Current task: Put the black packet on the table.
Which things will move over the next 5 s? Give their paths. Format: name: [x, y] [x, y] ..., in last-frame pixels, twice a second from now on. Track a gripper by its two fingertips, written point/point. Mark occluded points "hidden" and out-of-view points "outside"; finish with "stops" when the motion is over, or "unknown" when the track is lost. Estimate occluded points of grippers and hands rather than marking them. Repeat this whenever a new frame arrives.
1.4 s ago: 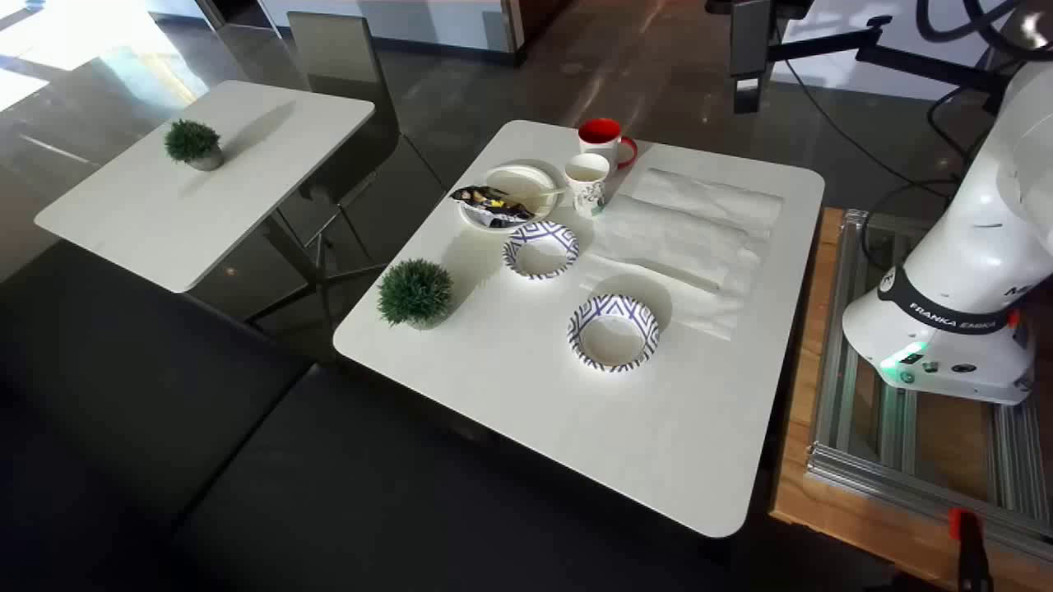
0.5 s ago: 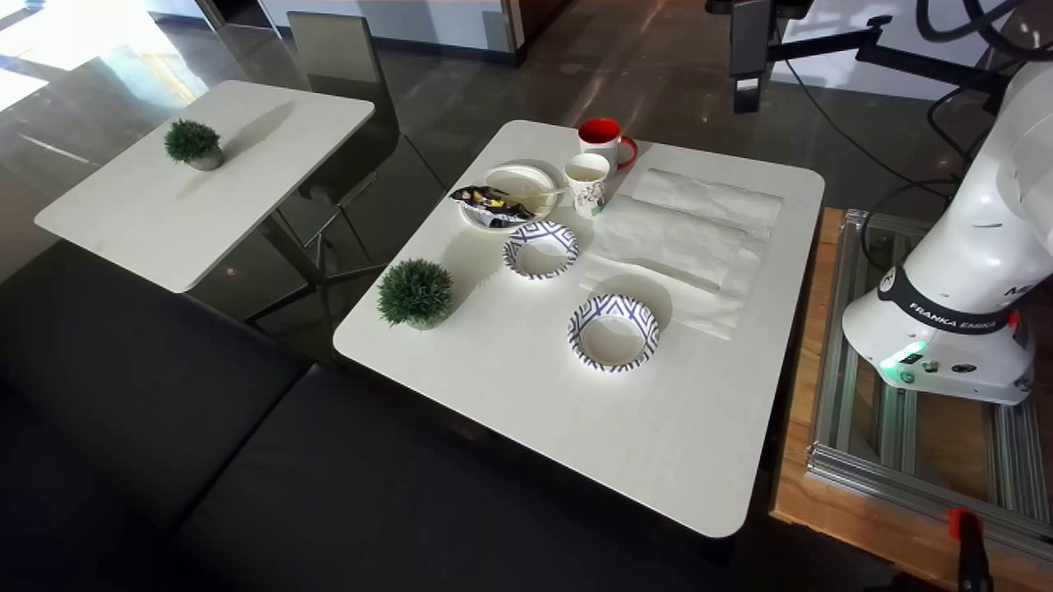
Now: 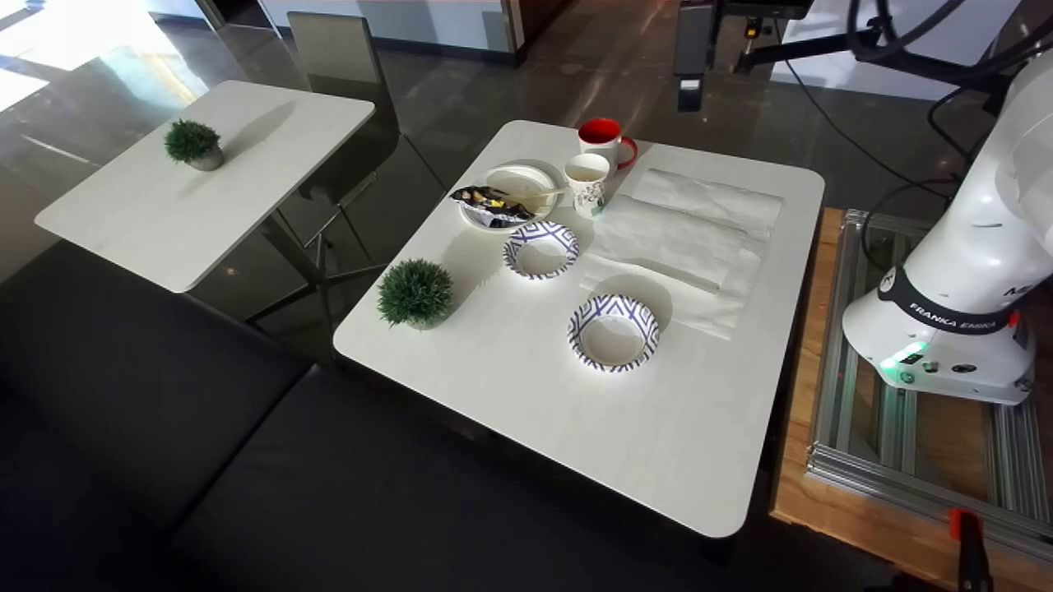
gripper: [699, 66]/[685, 105] [588, 101]/[569, 134] [541, 116]/[521, 144] [533, 140]/[511, 163] [530, 172]/[509, 196] [529, 175]/[508, 199] [518, 183]/[495, 206] [507, 196]/[490, 210] [502, 202]/[496, 206] [491, 204]/[491, 204] [480, 198]/[480, 199]

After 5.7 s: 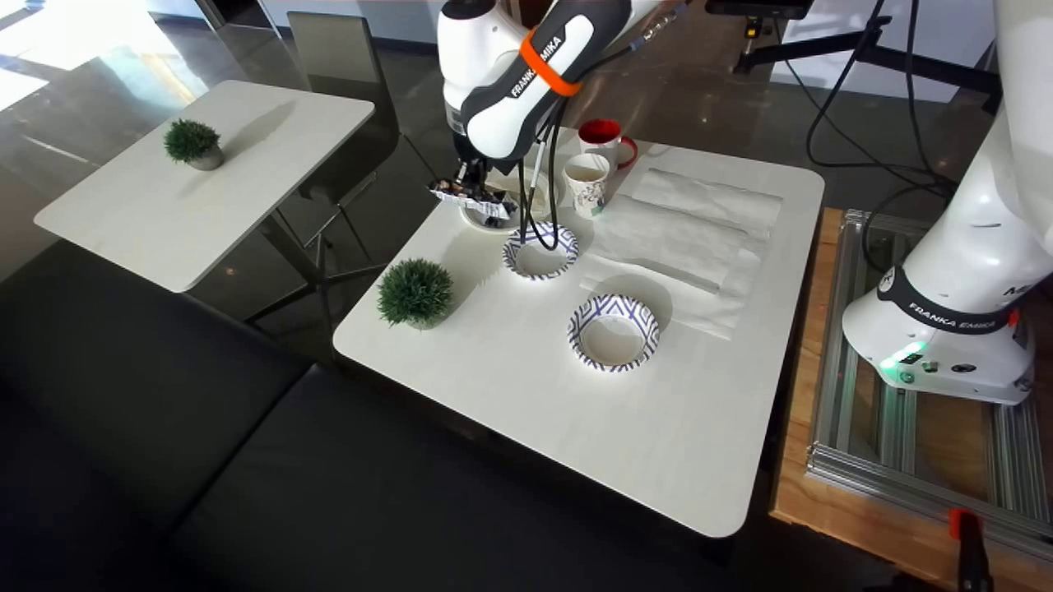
black snack packet: [471, 199] [467, 198] [468, 213] [494, 216] [507, 221] [520, 254] [533, 286] [518, 300] [492, 315] [485, 323] [485, 324]
gripper: [478, 191]/[478, 191] [473, 193]/[473, 193] [473, 207]/[472, 207] [509, 214]/[508, 214] [518, 215]/[518, 215] [531, 246]/[531, 247] [540, 274]/[540, 274] [530, 292]/[530, 292] [500, 306]/[501, 306] [488, 313]/[493, 319] [456, 308]/[474, 339]

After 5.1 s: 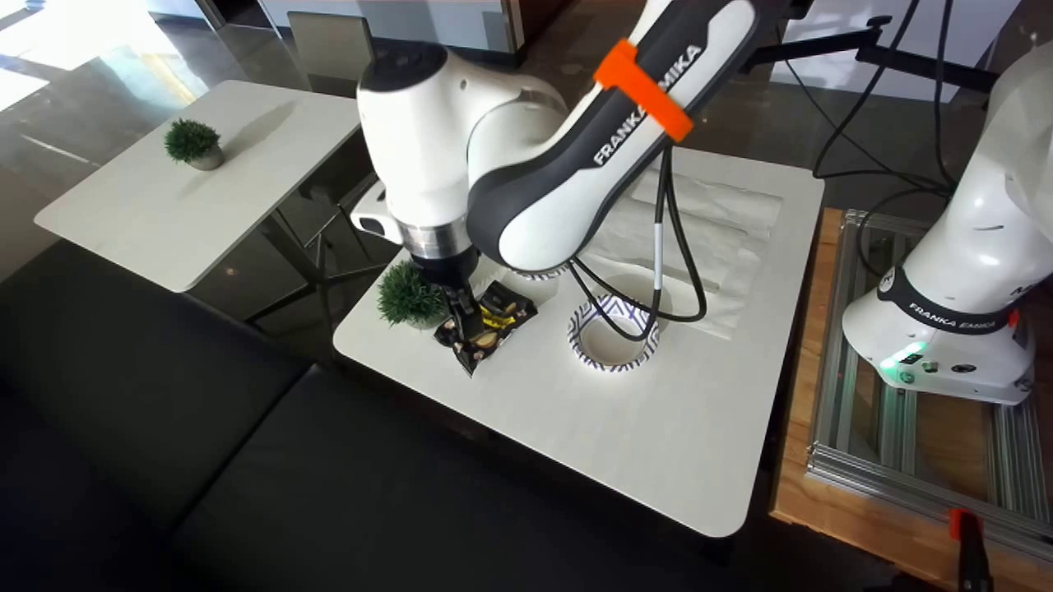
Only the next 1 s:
gripper: [449, 296]/[467, 333] [449, 140]/[447, 190] [544, 89]/[531, 131]

